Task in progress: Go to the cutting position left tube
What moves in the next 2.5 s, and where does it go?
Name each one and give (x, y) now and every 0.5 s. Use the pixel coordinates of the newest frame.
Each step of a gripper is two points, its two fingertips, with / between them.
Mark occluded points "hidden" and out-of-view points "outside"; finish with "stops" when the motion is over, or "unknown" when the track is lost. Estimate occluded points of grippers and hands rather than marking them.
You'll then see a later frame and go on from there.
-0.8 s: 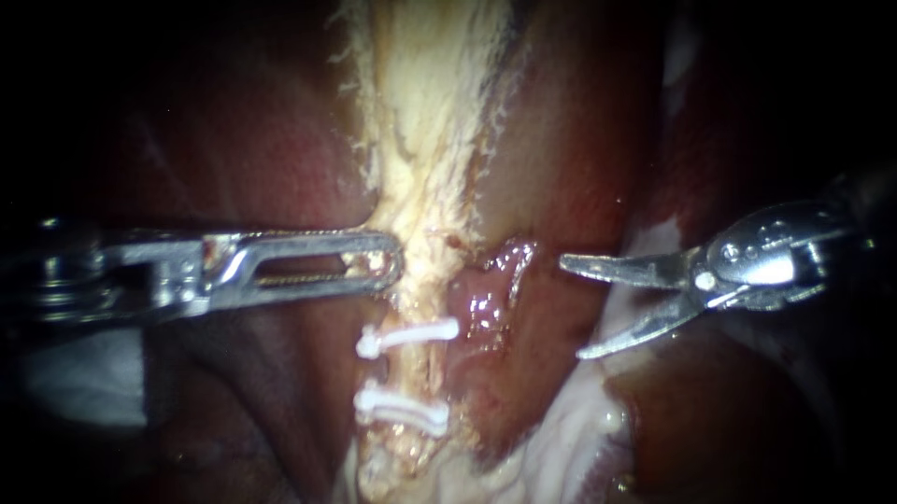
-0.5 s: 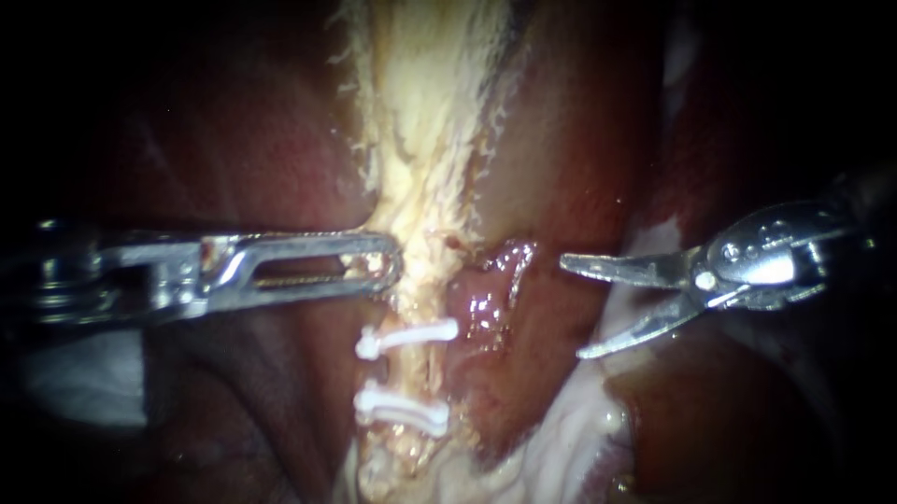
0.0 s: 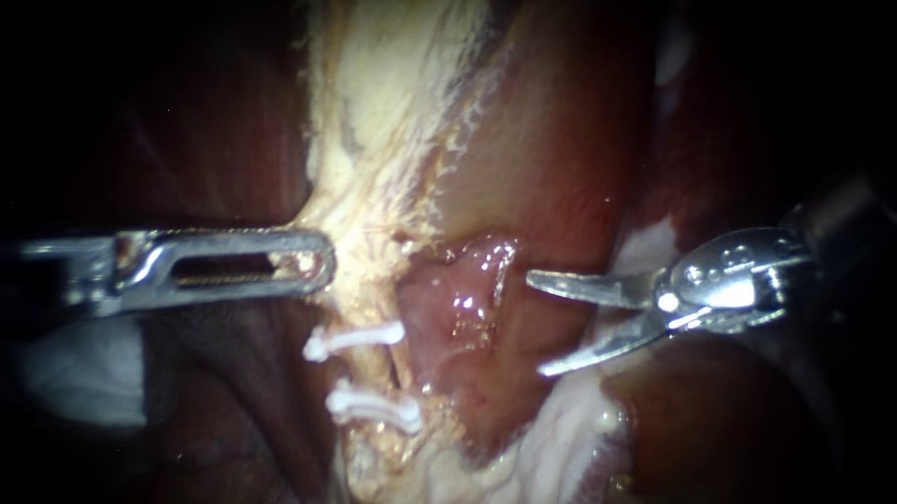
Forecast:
left gripper: (335, 262)/(325, 249) (321, 274)/(311, 260) (318, 279)/(308, 265) stops
right gripper: (527, 277)/(540, 371) (423, 340)/(430, 427) (384, 360)/(395, 440) (359, 371)/(365, 447) (344, 376)/(338, 449) (328, 381)/(311, 452)

